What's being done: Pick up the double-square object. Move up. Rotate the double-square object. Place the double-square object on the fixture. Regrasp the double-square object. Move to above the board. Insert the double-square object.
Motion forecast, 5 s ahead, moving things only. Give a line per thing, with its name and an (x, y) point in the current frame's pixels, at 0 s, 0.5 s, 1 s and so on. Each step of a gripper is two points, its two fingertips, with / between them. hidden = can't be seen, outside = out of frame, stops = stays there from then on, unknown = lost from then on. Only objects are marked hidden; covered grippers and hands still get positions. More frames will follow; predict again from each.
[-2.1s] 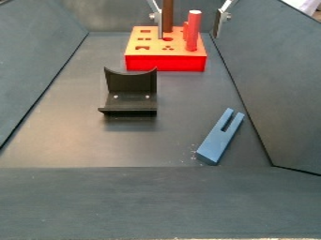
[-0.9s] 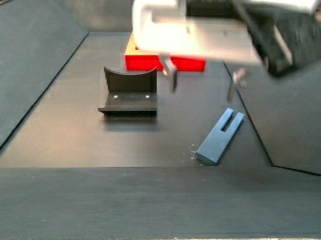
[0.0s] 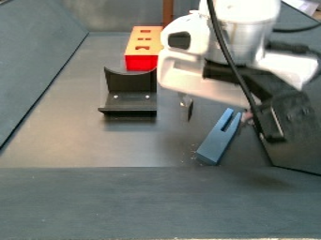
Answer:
blue double-square forked block: (220, 137) (220, 137) (220, 137) (219, 137) (218, 137) (217, 136) (218, 126) (217, 95) (218, 84) (220, 78) (222, 74)
gripper: (191, 119)/(234, 131) (194, 137)/(237, 152) (193, 142)/(235, 158) (201, 145)/(227, 154) (204, 147)/(223, 154) (203, 147)/(222, 154) (204, 136)/(225, 144) (201, 108)/(221, 115) (195, 78)/(213, 84) (196, 75)/(212, 83) (198, 74)/(209, 84)

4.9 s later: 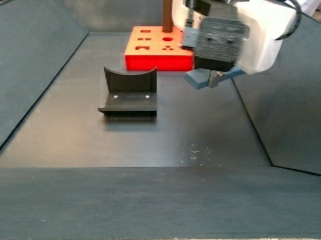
blue double-square forked block: (221, 73) (225, 77) (229, 81) (228, 86) (227, 90) (224, 93) (215, 94) (211, 105) (208, 118) (202, 128) (201, 130)
gripper: (198, 74)/(210, 84) (200, 74)/(207, 85) (204, 74)/(204, 84) (207, 74)/(200, 84) (209, 76)/(198, 82) (211, 77)/(196, 81) (213, 79)/(194, 79) (212, 89)/(194, 89) (209, 103)/(192, 103) (206, 112)/(190, 113) (216, 106)/(180, 107)

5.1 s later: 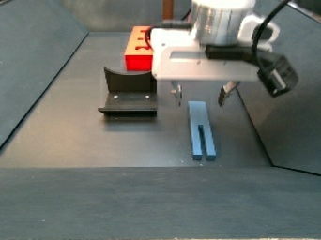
gripper: (217, 103)/(180, 103) (222, 86)/(182, 85) (221, 79)/(184, 85) (216, 77)/(189, 90) (210, 74)/(195, 94) (203, 73)/(202, 96) (197, 72)/(210, 96) (191, 73)/(216, 95) (186, 75)/(221, 93) (183, 78)/(223, 89) (183, 82)/(223, 85)

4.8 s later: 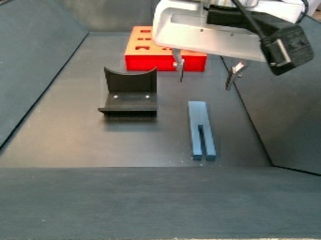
blue double-square forked block: (201, 130) (201, 130) (201, 130) (201, 130) (202, 129) (206, 113) (208, 97) (213, 77) (209, 52) (194, 33) (174, 27)
gripper: (183, 80)/(224, 87) (183, 85)/(224, 87) (182, 100)/(220, 101) (181, 111)/(217, 112) (190, 113)/(206, 113) (192, 98)/(209, 98) (193, 81)/(211, 82) (196, 62)/(215, 64) (199, 39)/(220, 41) (180, 20)/(200, 21) (162, 12)/(181, 13)

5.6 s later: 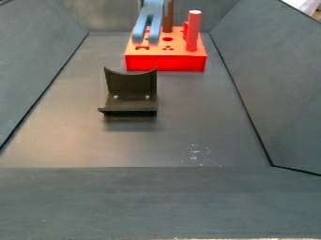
blue double-square forked block: (149, 20) (139, 26) (131, 32) (134, 36) (133, 52) (132, 77) stops
gripper: (144, 11)/(162, 13) (129, 17)/(147, 18) (122, 15)/(140, 15) (123, 13)/(141, 13) (125, 37)/(141, 37) (118, 58)/(147, 58) (111, 39)/(148, 40) (106, 10)/(147, 11) outside outside outside

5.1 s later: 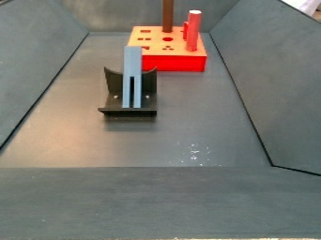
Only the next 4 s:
blue double-square forked block: (132, 77) (132, 77) (132, 77) (132, 77) (132, 77) (131, 74) (130, 67) (128, 61) (127, 57)
gripper: outside outside outside outside (106, 4)/(148, 1) (110, 38)/(149, 35) (113, 61)/(148, 59) (123, 66)/(139, 65) (119, 36)/(136, 37)

